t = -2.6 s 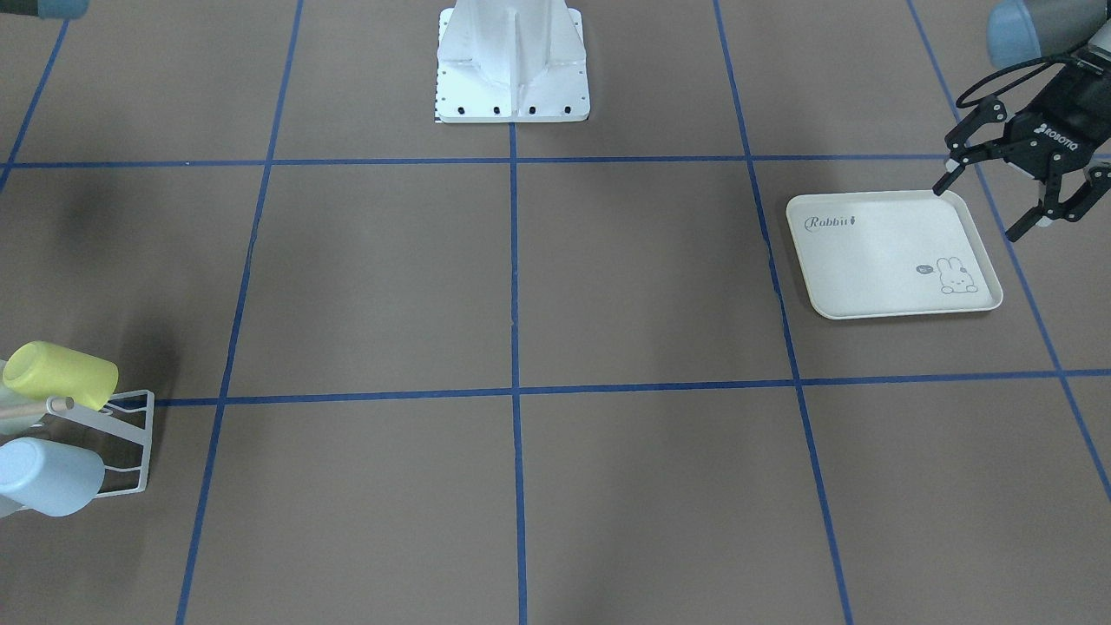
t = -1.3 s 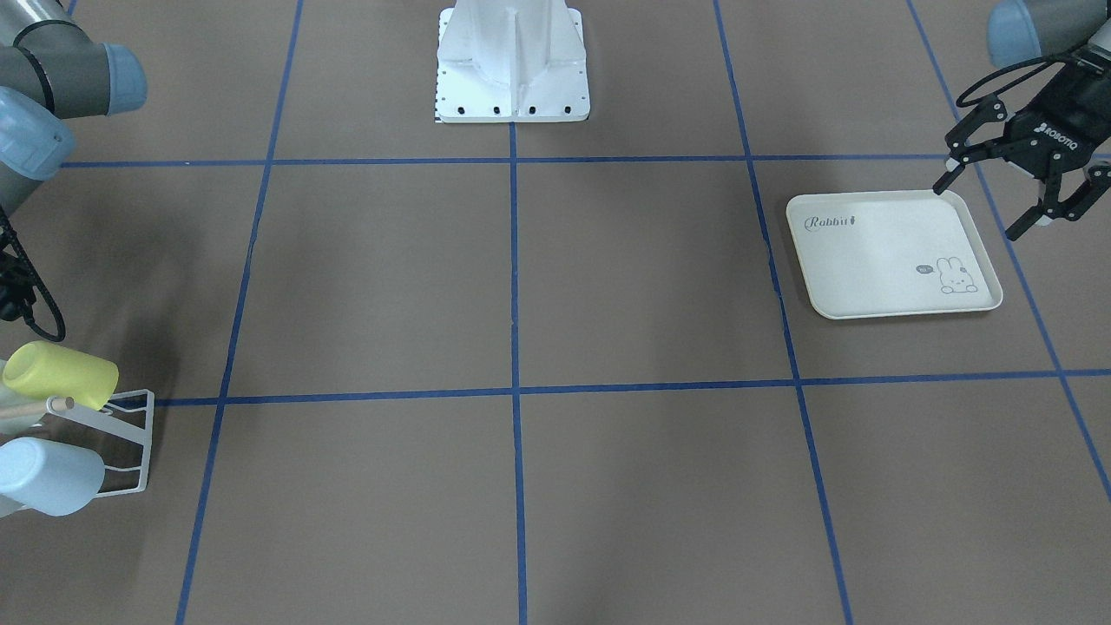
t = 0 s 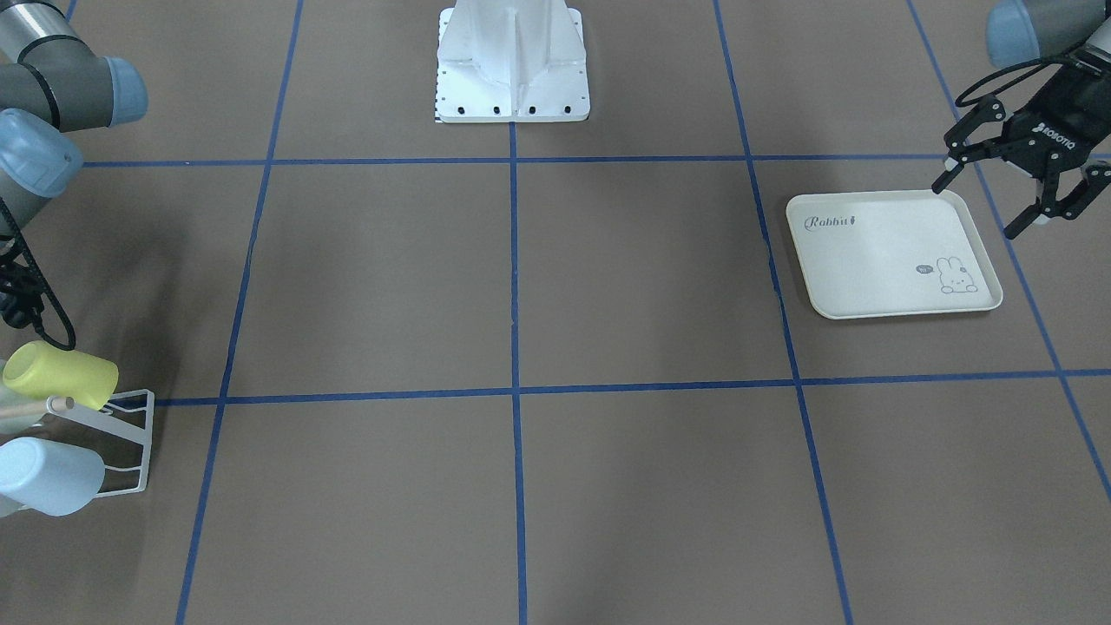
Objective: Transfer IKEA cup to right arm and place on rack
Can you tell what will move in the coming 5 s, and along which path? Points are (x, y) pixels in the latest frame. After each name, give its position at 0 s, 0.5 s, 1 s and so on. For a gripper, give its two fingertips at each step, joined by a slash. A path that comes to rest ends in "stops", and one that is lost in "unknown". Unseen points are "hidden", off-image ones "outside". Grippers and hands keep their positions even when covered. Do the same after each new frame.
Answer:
robot's left gripper: (1003, 235)/(936, 193) (1003, 235)/(936, 194) (1002, 235)/(935, 194) (1002, 235)/(935, 194) (1002, 235)/(936, 193) (1002, 235)/(936, 194) (1002, 235)/(935, 194) (1002, 235)/(935, 194) (1010, 233)/(943, 193) (1093, 238)/(1022, 215) outside

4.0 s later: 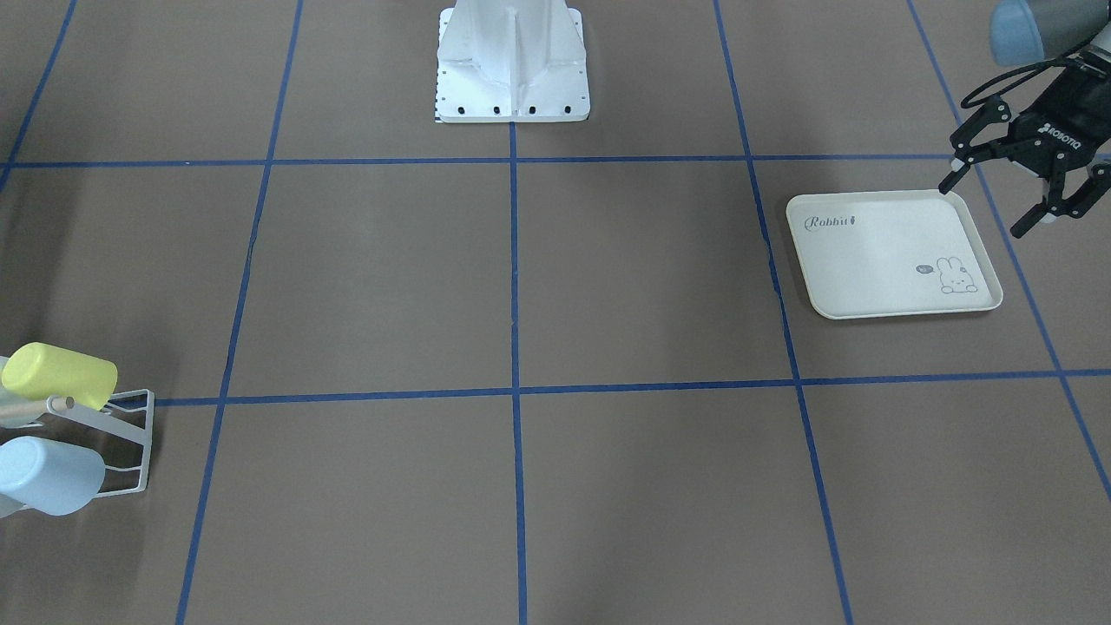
robot's left gripper: (1011, 234)/(944, 194) (1096, 238)/(1025, 216) outside outside outside outside outside outside outside outside outside

